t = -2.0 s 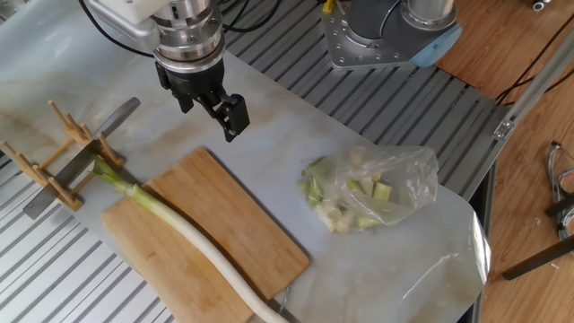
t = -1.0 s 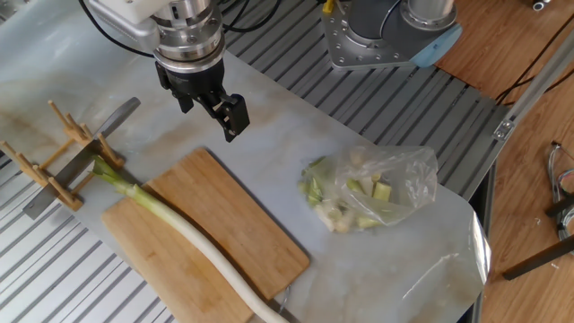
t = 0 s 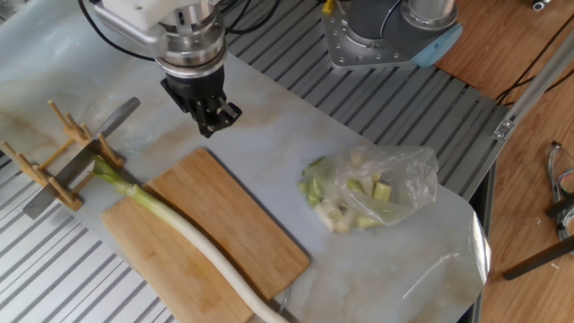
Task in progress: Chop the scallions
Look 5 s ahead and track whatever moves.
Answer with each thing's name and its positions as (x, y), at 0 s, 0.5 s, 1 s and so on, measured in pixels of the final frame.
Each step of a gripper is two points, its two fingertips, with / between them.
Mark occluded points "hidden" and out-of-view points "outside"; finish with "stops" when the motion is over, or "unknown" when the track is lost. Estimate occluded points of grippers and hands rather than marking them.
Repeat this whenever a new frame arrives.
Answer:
gripper: (210, 130)/(209, 129) (206, 137)/(206, 136) (197, 145)/(196, 144) (197, 140)/(196, 139) (202, 138)/(201, 138) (206, 138)/(206, 138) (215, 139)/(214, 138) (215, 137)/(214, 136) (189, 143)/(188, 143) (160, 154)/(159, 153) (151, 158)/(150, 158)

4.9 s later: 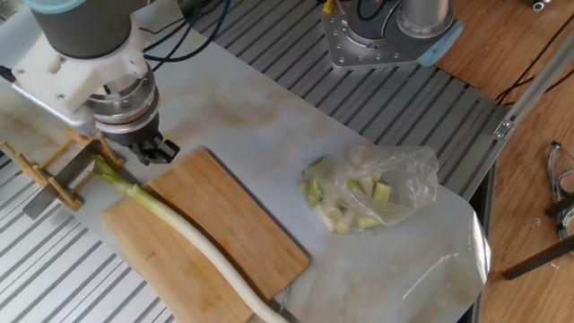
gripper: (150, 158)/(149, 157) (154, 158)/(149, 154) (127, 153)/(105, 141) (101, 154)/(77, 141) (92, 154)/(69, 142) (85, 158)/(64, 146) (83, 161)/(63, 150) (84, 164)/(66, 153) (84, 164)/(66, 153) (92, 157)/(76, 147) (86, 156)/(70, 146)

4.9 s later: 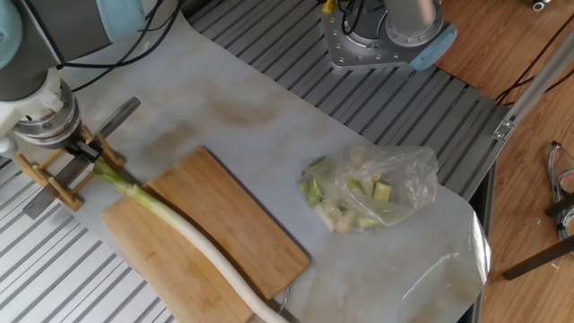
gripper: (86, 156)/(70, 146) (86, 157)/(70, 147) (87, 159)/(73, 150) (88, 160)/(75, 152) (90, 160)/(78, 153) stops

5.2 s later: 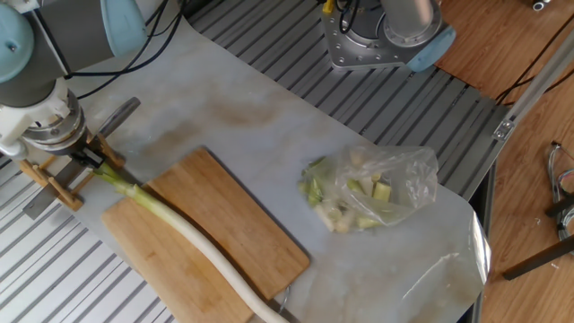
steel cleaver knife: (79, 161) (77, 161) (76, 160) (73, 157) (67, 150) (58, 138) (63, 125) (82, 129) (111, 145) (153, 169) (168, 187)
gripper: (89, 163)/(80, 157) (85, 161)/(82, 159) (85, 158)/(84, 157) (82, 154)/(81, 154) (75, 146)/(75, 146) (68, 131)/(67, 131) (74, 116)/(73, 116) (98, 119)/(98, 119) (129, 138)/(129, 137) (164, 156)/(163, 155) (184, 184)/(183, 184)

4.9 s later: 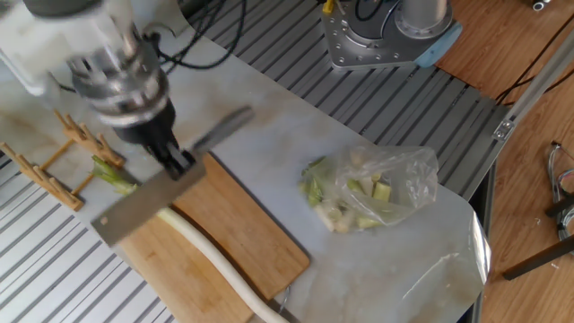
steel cleaver knife: (165, 182) (180, 205) (196, 214) (195, 216) (195, 218) (195, 220) (193, 221) (191, 222) (187, 223) (184, 225) (181, 227)
gripper: (179, 172)/(178, 172) (193, 199)/(192, 199) (205, 207)/(205, 206) (208, 213)/(208, 212) (202, 214)/(201, 213) (202, 215)/(202, 215) (204, 217)/(203, 216) (201, 216)/(200, 216) (196, 218)/(196, 218) (192, 219)/(192, 219) (191, 221)/(190, 220)

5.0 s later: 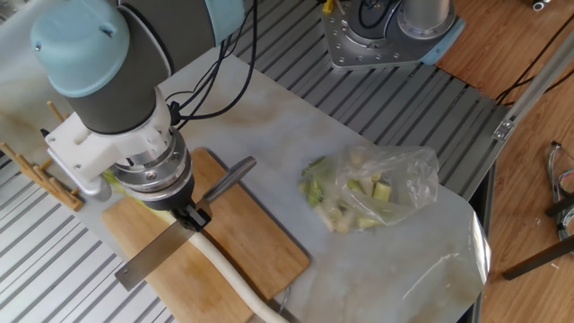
steel cleaver knife: (181, 227) (179, 229) (179, 229) (180, 229) (181, 230) (184, 231) (186, 231) (184, 224) (182, 214) (176, 203) (167, 202)
gripper: (190, 221)/(190, 220) (188, 223)/(188, 223) (188, 223)/(188, 223) (188, 223)/(188, 223) (190, 224)/(189, 224) (193, 227)/(192, 226) (195, 228)/(195, 227) (195, 224)/(194, 224) (194, 207)/(193, 207) (189, 192)/(188, 191) (181, 190)/(180, 190)

